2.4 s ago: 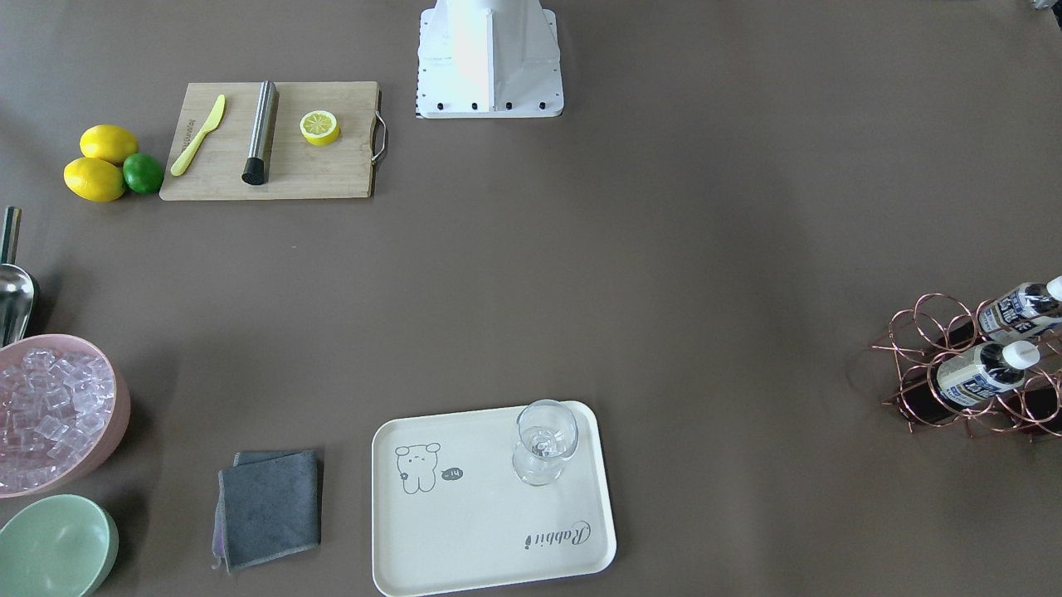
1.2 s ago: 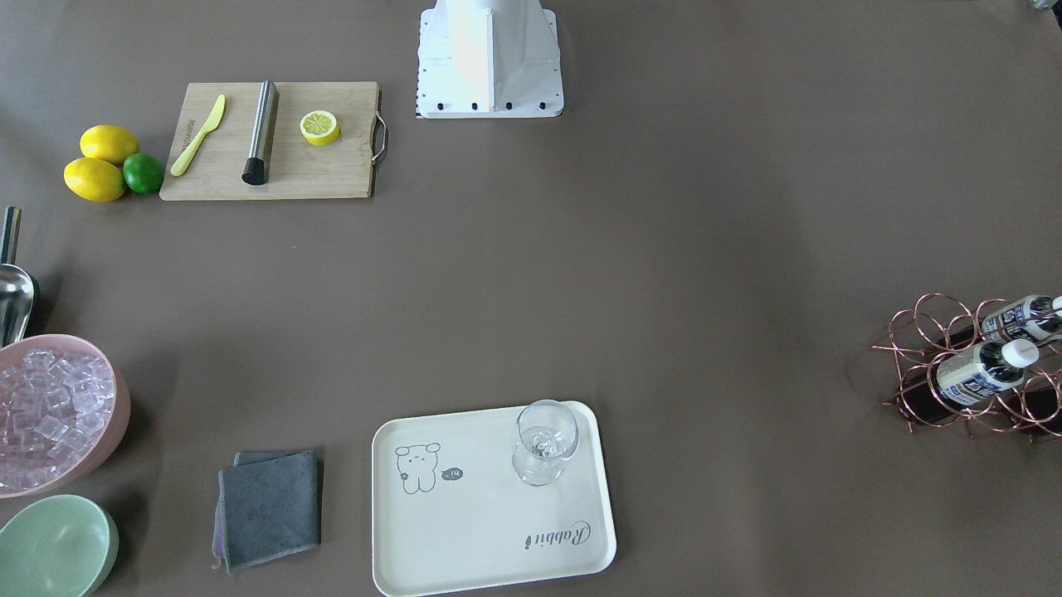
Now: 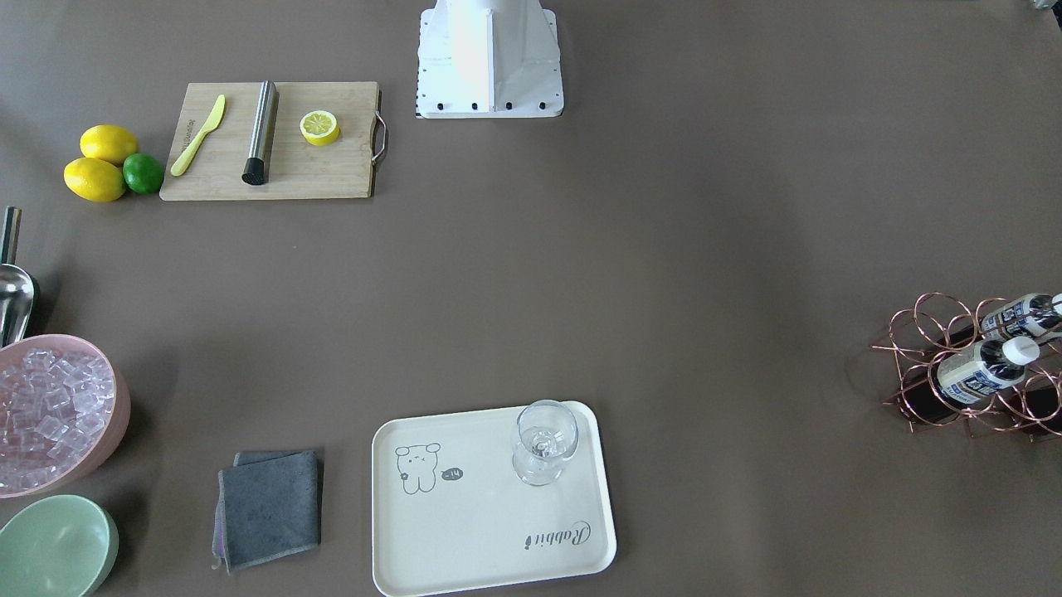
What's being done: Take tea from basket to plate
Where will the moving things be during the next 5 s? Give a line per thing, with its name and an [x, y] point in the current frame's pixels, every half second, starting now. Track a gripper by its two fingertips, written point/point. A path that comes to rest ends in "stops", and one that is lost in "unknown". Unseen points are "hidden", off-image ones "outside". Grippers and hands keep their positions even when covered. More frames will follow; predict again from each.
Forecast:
copper wire basket: [984, 362] [993, 333] [997, 296] [988, 272] [952, 278] [910, 282] [830, 275] [744, 266] [641, 250] [559, 239] [514, 228]
tea bottle with white cap: [967, 376] [991, 354] [1002, 324] [992, 307] [937, 317] [876, 323] [783, 312] [689, 299] [589, 284] [511, 274] [466, 261]
tea bottle with white cap: [1007, 323] [1028, 295] [1031, 259] [1017, 235] [963, 240] [906, 243] [834, 238] [751, 229] [644, 212] [556, 200] [510, 191]
tea bottle with white cap: [1052, 403] [1057, 383] hidden hidden hidden [993, 298] [909, 308] [819, 308] [715, 281] [632, 256] [586, 239]
robot's left gripper: outside outside outside outside outside outside/[1045, 217] [971, 231]/[958, 213] [840, 221]/[830, 204] [696, 196]/[688, 180] [595, 172]/[586, 158] [521, 157]/[513, 144]
robot's right gripper: outside outside outside outside outside outside outside [0, 219]/outside [42, 216]/outside [104, 199]/[20, 249] [164, 219]/[88, 274]

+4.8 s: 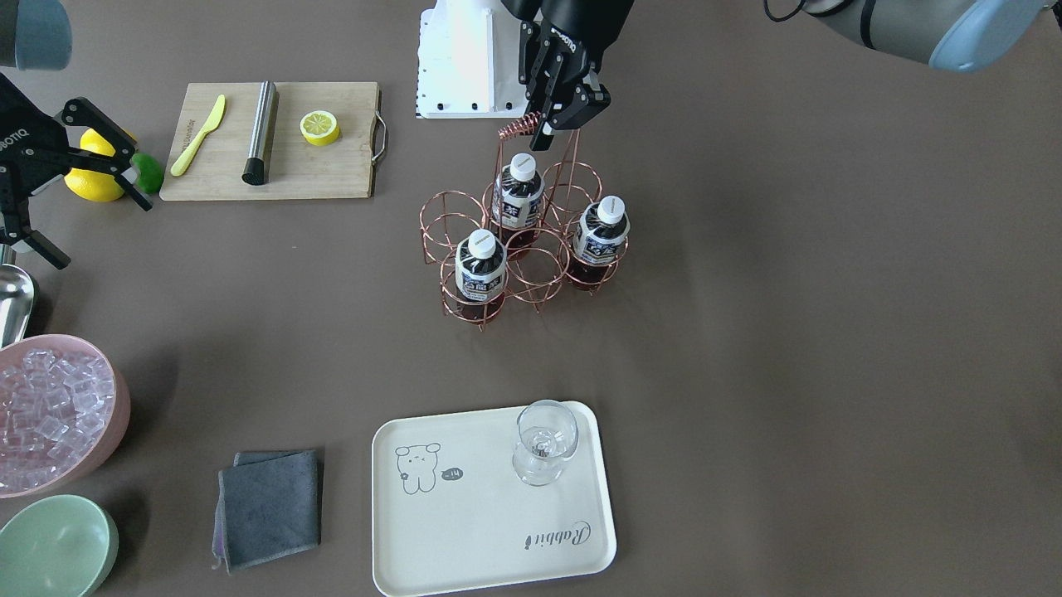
copper wire basket: [524, 237] [492, 209] [501, 215] [530, 235] [557, 235] [553, 241] stops
tea bottle with white cap: [480, 272] [438, 240] [442, 242] [469, 262] [499, 267] [493, 268] stops
tea bottle with white cap: [518, 197] [493, 177] [505, 187] [533, 204] [560, 204] [556, 211] [550, 219] [548, 219] [545, 214] stops
tea bottle with white cap: [597, 240] [562, 236] [568, 249] [598, 269] [626, 269] [620, 275] [612, 282] [611, 281] [611, 267] [612, 252] [612, 252]
robot's left gripper: [537, 160]/[528, 147] [513, 156]/[508, 143] [515, 159]/[513, 146] [537, 167]/[535, 154] [574, 188]/[570, 175] [559, 186]/[556, 172] [540, 177]/[537, 164] stops
robot's right gripper: [149, 210]/[70, 263] [171, 228]/[97, 284] [222, 230]/[155, 284] [343, 205]/[283, 258] [372, 206]/[312, 257] [388, 210]/[329, 260] [430, 218]/[368, 268] [460, 210]/[399, 257] [473, 209]/[412, 256] [489, 211]/[429, 255] [515, 225]/[456, 268]

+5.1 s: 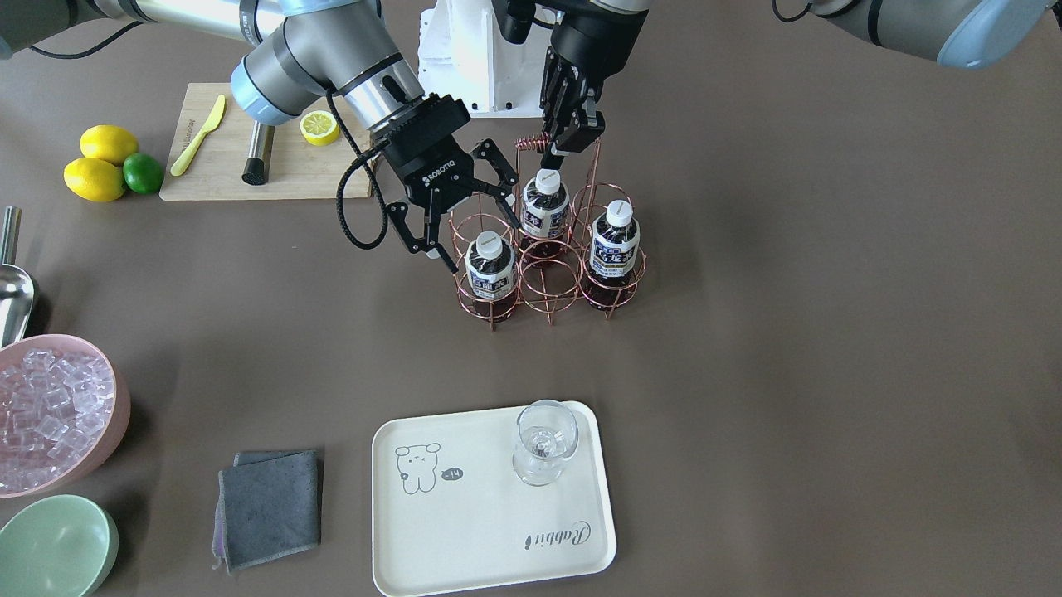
copper wire basket: [548, 245] [548, 245] [548, 245] [548, 245] [548, 245] [543, 245] [536, 245] [530, 246] [582, 261] [643, 277] [763, 293]
tea bottle with white cap: [489, 274] [489, 274] [488, 274] [479, 259] [469, 242] [431, 251] [380, 270] [331, 289] [369, 368] [405, 440] [416, 471]
tea bottle with white cap: [543, 211] [543, 211] [543, 211] [543, 211] [543, 211] [539, 211] [534, 213] [530, 214] [581, 226] [642, 239] [764, 255]
tea bottle with white cap: [612, 252] [612, 252] [612, 252] [612, 252] [612, 252] [608, 254] [602, 257] [596, 260] [655, 270] [721, 281] [846, 299]
robot's left gripper: [546, 177]/[542, 164] [547, 176]/[543, 163] [547, 176]/[543, 163] [547, 176]/[543, 163] [546, 175]/[543, 162] [547, 175]/[543, 162] [547, 175]/[543, 161] [557, 177]/[553, 163] [585, 180]/[580, 165] [699, 200]/[688, 183] [858, 229]/[845, 213]
robot's right gripper: [516, 227]/[459, 269] [516, 236]/[474, 266] [506, 248]/[486, 263] [497, 238]/[474, 253] [487, 206]/[463, 223] [445, 200]/[419, 220] [357, 240]/[326, 260] [317, 251]/[281, 272] [350, 280]/[312, 303] [391, 422]/[351, 445] [432, 451]/[398, 469]

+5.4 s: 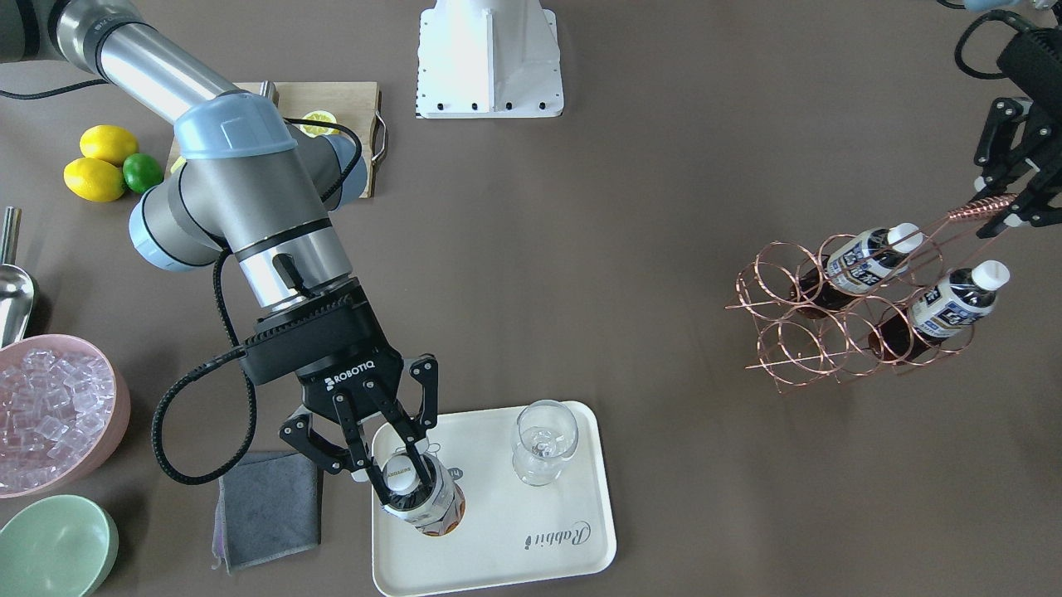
copper wire basket: [853, 305] [900, 319] [948, 332] [980, 341] [978, 342] [978, 354] [972, 349] [969, 353] stops
tea bottle with white cap: [856, 267] [909, 282] [962, 297] [997, 306] [995, 309] [998, 321] [994, 316] [991, 320] stops
tea bottle with white cap: [939, 312] [978, 335] [1017, 359] [1043, 374] stops
robot's left gripper: [963, 246]/[950, 228] outside outside outside outside outside outside outside outside outside outside
robot's right gripper: [426, 479]/[393, 496] [428, 490]/[397, 505] [431, 487]/[401, 500] [431, 486]/[401, 499] [435, 483]/[406, 496] [448, 472]/[385, 499] [450, 447]/[360, 488] [309, 336]/[207, 371] [75, 313]/outside outside outside

